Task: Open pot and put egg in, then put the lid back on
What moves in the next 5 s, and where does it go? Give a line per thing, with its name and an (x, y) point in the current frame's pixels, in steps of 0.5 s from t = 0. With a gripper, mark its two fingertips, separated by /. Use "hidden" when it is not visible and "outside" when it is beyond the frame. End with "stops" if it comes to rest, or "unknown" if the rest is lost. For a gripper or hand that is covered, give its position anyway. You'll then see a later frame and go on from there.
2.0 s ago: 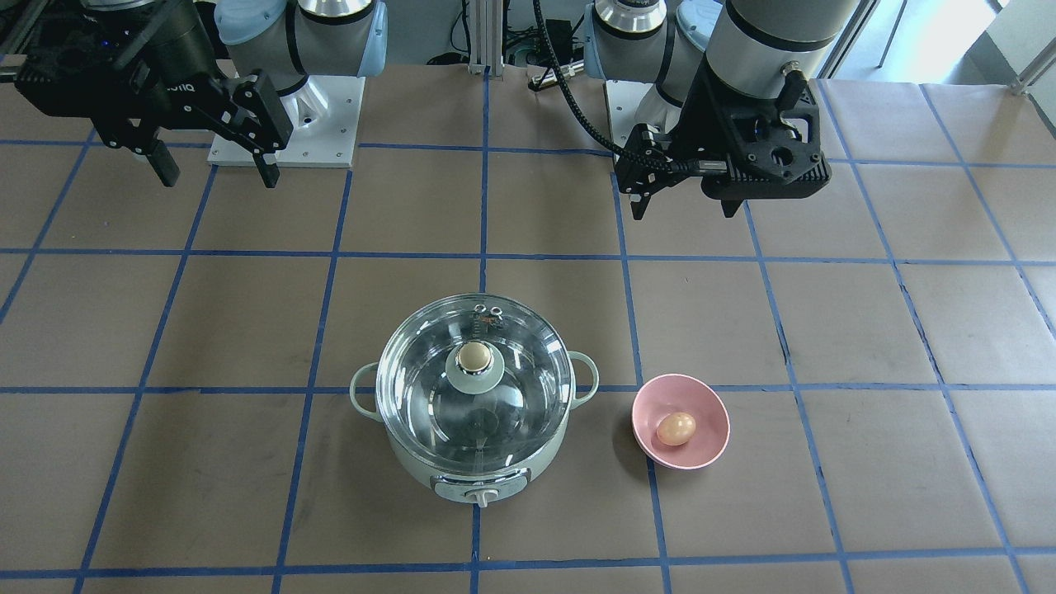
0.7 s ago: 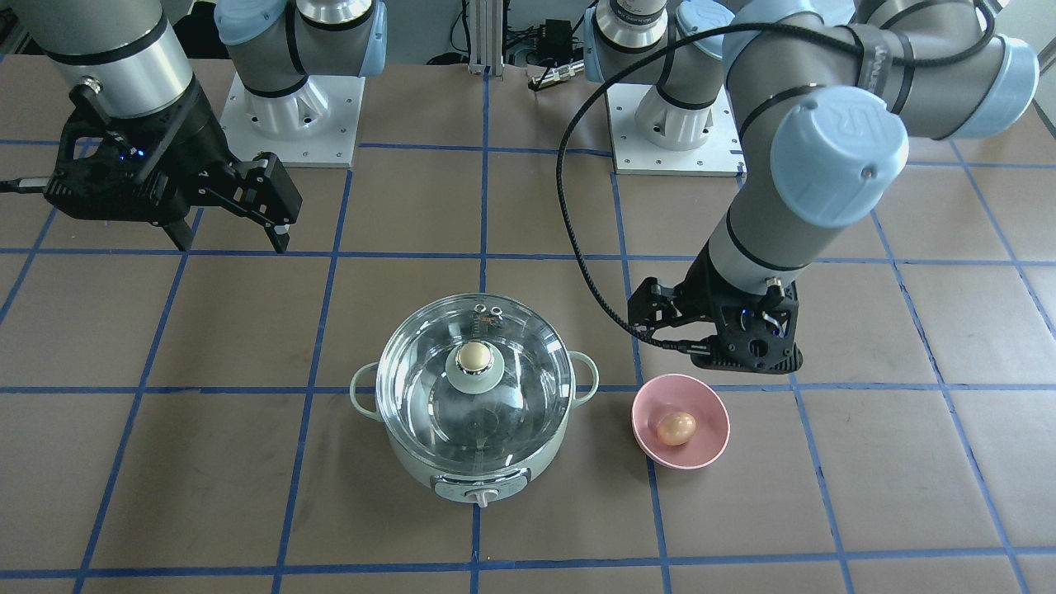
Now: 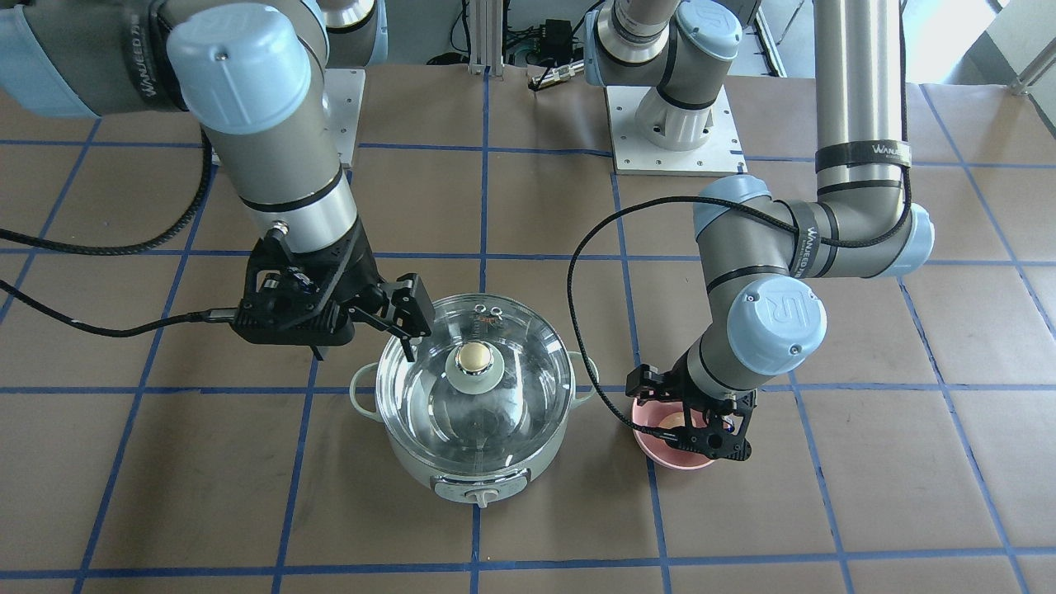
glass pot lid: (475, 380) (475, 380) (475, 380) (475, 379) (472, 375) (403, 358) (276, 329) (153, 300) (101, 268) (49, 237) (20, 216)
brown egg: (675, 429) (675, 429) (675, 429) (675, 429) (674, 430) (672, 431) (670, 432) (666, 431) (626, 403) (585, 375) (532, 376)
robot's left gripper: (705, 411)/(643, 400) (703, 418)/(642, 406) (708, 422)/(647, 410) (715, 424)/(655, 412) (709, 426)/(652, 416) (701, 425)/(649, 416) (687, 424)/(654, 418) (684, 425)/(656, 419) (692, 403)/(661, 397) (583, 359)/(549, 354) (493, 365)/(460, 361)
robot's right gripper: (397, 359)/(314, 357) (471, 380)/(396, 373) (498, 381)/(428, 372) (491, 376)/(448, 370) (486, 367)/(447, 362) (404, 344)/(361, 340) (260, 314)/(211, 314) (148, 269)/(94, 270) (68, 215)/(9, 216) (24, 193)/outside (12, 186)/outside

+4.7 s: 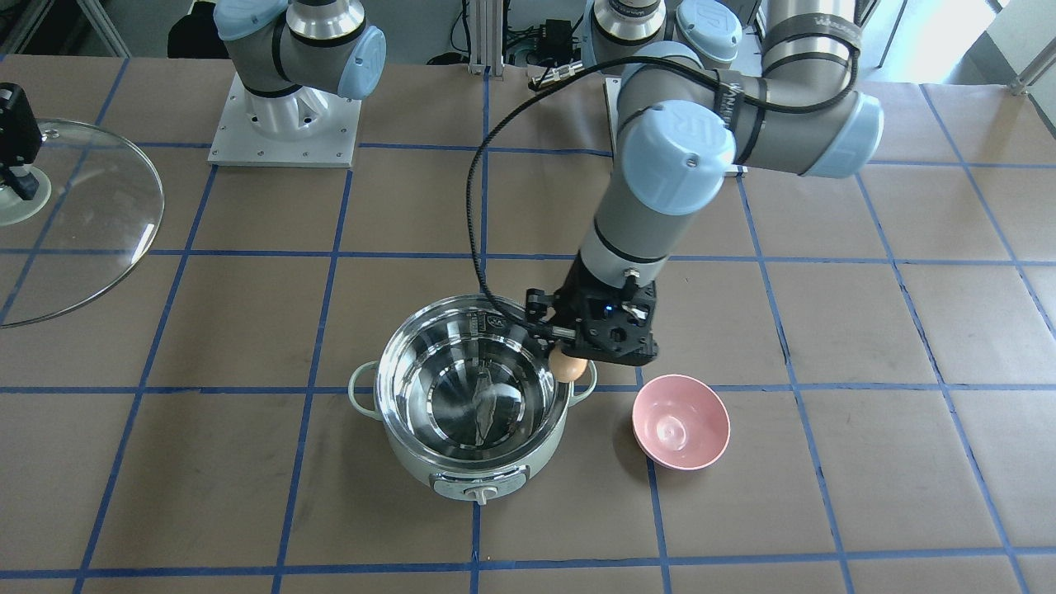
glass pot lid: (26, 223) (14, 212) (9, 207) (11, 209) (12, 210) (37, 217) (106, 241) (235, 300) (363, 358) (436, 383) (461, 384)
brown egg: (568, 363) (506, 385) (475, 397) stops
robot's left gripper: (526, 355)/(492, 351) (491, 377)/(459, 373) (496, 394)/(466, 392) (507, 392)/(456, 389) (510, 377)/(444, 374) (536, 291)/(462, 287) (641, 221)/(561, 220) (754, 231)/(674, 227) (779, 229)/(695, 229) stops
robot's right gripper: (16, 190)/outside (5, 178)/outside (1, 173)/outside (4, 176)/outside (6, 178)/outside (15, 181)/outside (88, 206)/(37, 206) (239, 296)/(190, 293) (384, 346)/(340, 341) (452, 373)/(412, 365) (475, 382)/(436, 373)

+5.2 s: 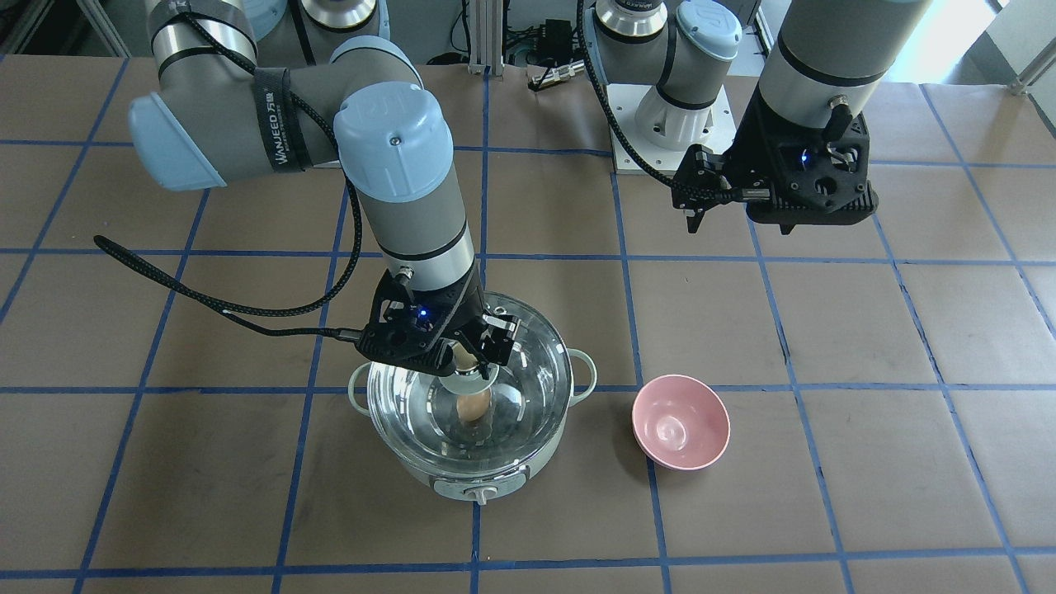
robot's left gripper: (778, 228)/(694, 228) (777, 228)/(693, 227) (778, 228)/(694, 228) (778, 228)/(694, 228) (778, 229)/(694, 228) (778, 230)/(694, 230) (777, 230)/(694, 230) (778, 230)/(694, 230) (777, 230)/(694, 230) (778, 230)/(694, 230) (762, 244)/(678, 241)
robot's right gripper: (482, 381)/(444, 372) (487, 381)/(450, 371) (485, 379)/(449, 368) (490, 374)/(454, 364) (490, 375)/(454, 365) (489, 376)/(453, 366) (488, 376)/(451, 366) (500, 376)/(431, 357) (437, 348)/(361, 334) (277, 241)/(188, 237) (227, 177)/(128, 176)

